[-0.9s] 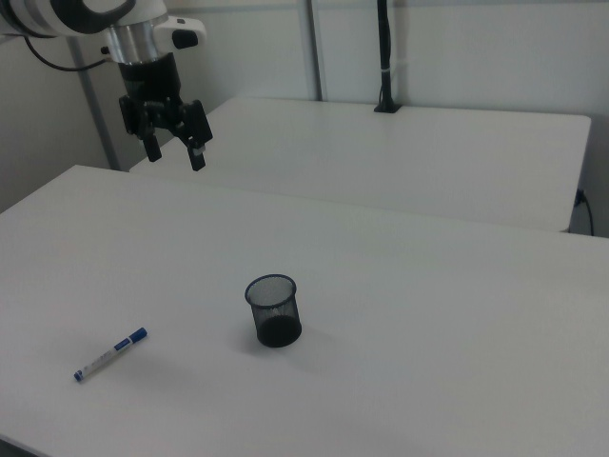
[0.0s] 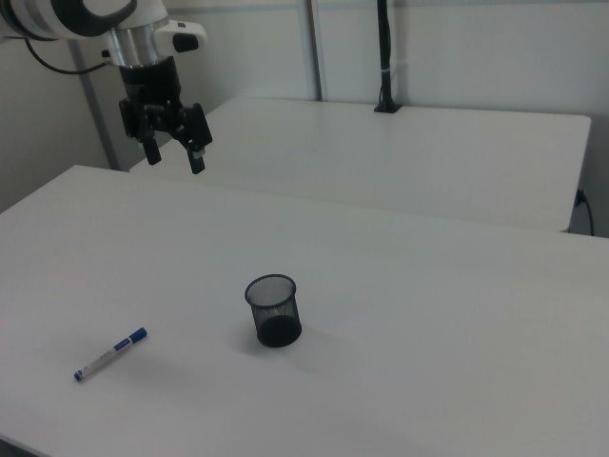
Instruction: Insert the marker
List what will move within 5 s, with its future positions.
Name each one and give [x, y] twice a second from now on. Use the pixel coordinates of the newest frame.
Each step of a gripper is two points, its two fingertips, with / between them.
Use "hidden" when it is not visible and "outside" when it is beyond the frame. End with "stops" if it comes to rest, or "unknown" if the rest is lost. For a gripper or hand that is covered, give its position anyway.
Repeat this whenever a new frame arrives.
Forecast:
blue and white marker: [110, 355] [110, 355] [110, 355] [110, 355] [110, 355] [110, 355] [110, 355] [137, 309] [169, 256] [235, 236] [272, 239]
gripper: [199, 171]/[159, 163] [196, 203]/[148, 200] [170, 268]/[136, 261] [157, 308]/[125, 300] [160, 324]/[136, 316] [155, 338]/[133, 329] [146, 338]/[135, 332] [143, 333]/[138, 330] [193, 235]/[187, 232] [276, 189]/[269, 185] [303, 206]/[296, 203]

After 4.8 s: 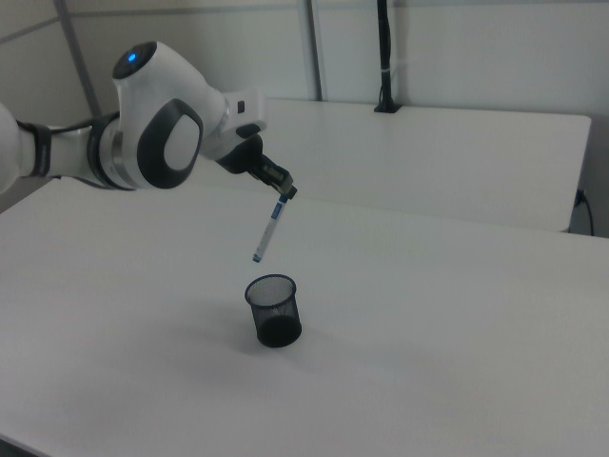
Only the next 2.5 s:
blue and white marker: [271, 227] [273, 253] [276, 280] [277, 297] stops
gripper: [293, 194]/[287, 191] [304, 217]/[296, 215] [301, 230]/[294, 228] [303, 232]/[292, 229] [306, 230]/[284, 224] [263, 208]/[235, 195]

